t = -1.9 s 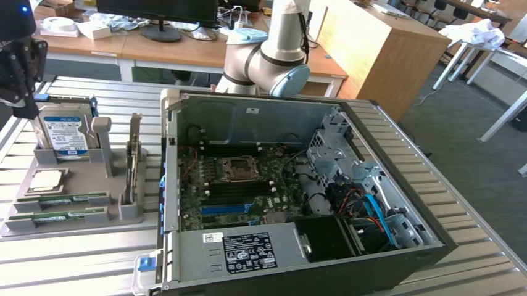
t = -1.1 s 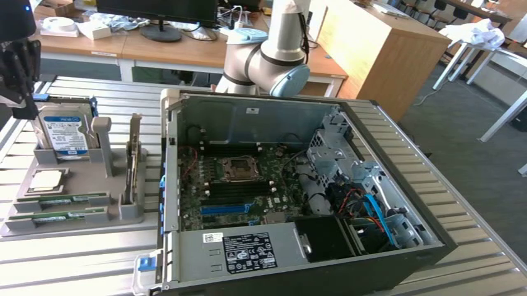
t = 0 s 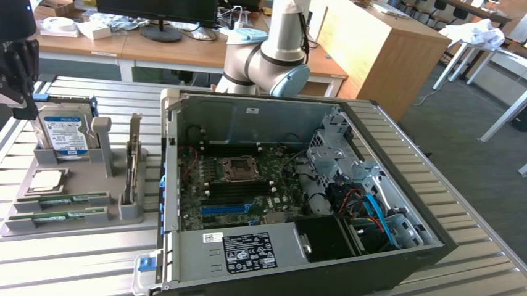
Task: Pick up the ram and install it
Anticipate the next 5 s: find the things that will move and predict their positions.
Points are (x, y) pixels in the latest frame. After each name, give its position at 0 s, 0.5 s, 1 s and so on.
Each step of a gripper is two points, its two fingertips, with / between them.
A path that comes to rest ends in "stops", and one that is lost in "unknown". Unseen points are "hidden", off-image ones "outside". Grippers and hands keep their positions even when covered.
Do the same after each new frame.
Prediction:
gripper: (28, 117)/(28, 117) (32, 117)/(32, 117) (38, 118)/(38, 118) (41, 118)/(41, 118) (41, 118)/(41, 118) (41, 118)/(41, 118) (40, 120)/(40, 120) (38, 123)/(37, 123) stops

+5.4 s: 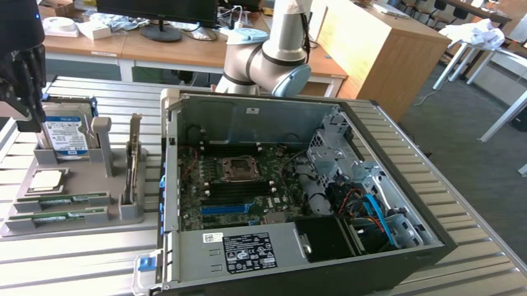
gripper: (36, 123)/(33, 129) (37, 122)/(32, 131) (37, 122)/(33, 131) (39, 126)/(34, 135) (41, 131)/(36, 140) (43, 135)/(38, 145) (44, 139)/(40, 149) (46, 143)/(41, 152) (46, 145)/(42, 155) (47, 148)/(43, 157) (48, 150)/(44, 159)

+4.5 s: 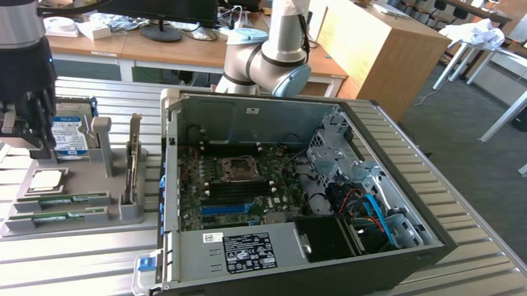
gripper: (47, 148)/(43, 157) (48, 150)/(44, 159) (49, 152)/(45, 162) (50, 154)/(46, 164) (51, 156)/(47, 166) (52, 158)/(48, 168) (52, 160)/(48, 170) (53, 162)/(49, 172) (54, 164)/(50, 174) (54, 168)/(50, 178) (52, 171)/(48, 181)

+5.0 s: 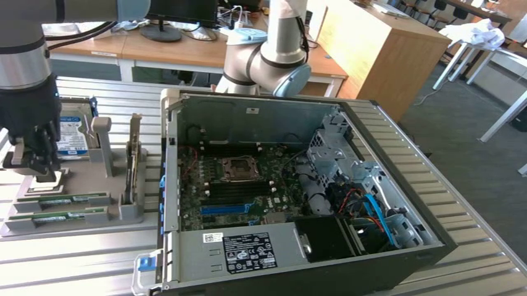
gripper: (52, 171)/(48, 181) (51, 174)/(47, 184) (50, 174)/(47, 184) (51, 175)/(47, 185) (52, 177)/(48, 187) (53, 180)/(49, 190) (54, 182)/(50, 192) (53, 182)/(50, 192) (52, 184)/(48, 194) stops

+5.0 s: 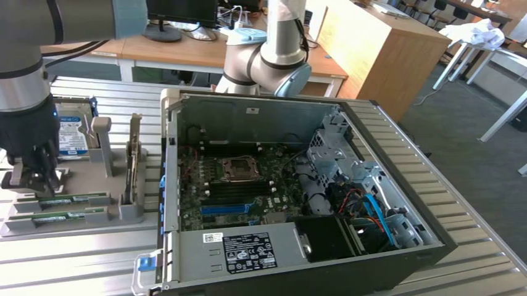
gripper: (51, 187)/(47, 197) (53, 189)/(49, 200) (54, 192)/(50, 202) (55, 194)/(51, 204) (55, 195)/(51, 205) (54, 197)/(50, 207) (54, 197)/(50, 207) (55, 198)/(51, 209) (56, 201)/(52, 211) (57, 203)/(53, 213) (58, 205)/(54, 215)

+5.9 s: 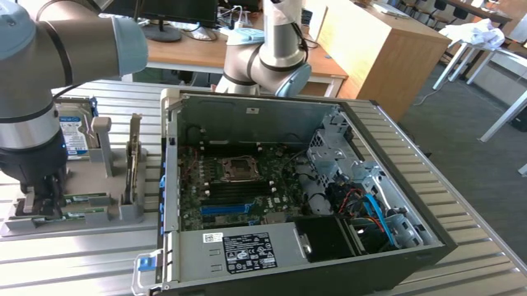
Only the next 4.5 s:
gripper: (59, 208)/(56, 218) (59, 208)/(56, 218) (61, 208)/(57, 218) (64, 208)/(61, 218) (68, 207)/(65, 217) (73, 207)/(70, 217) stops

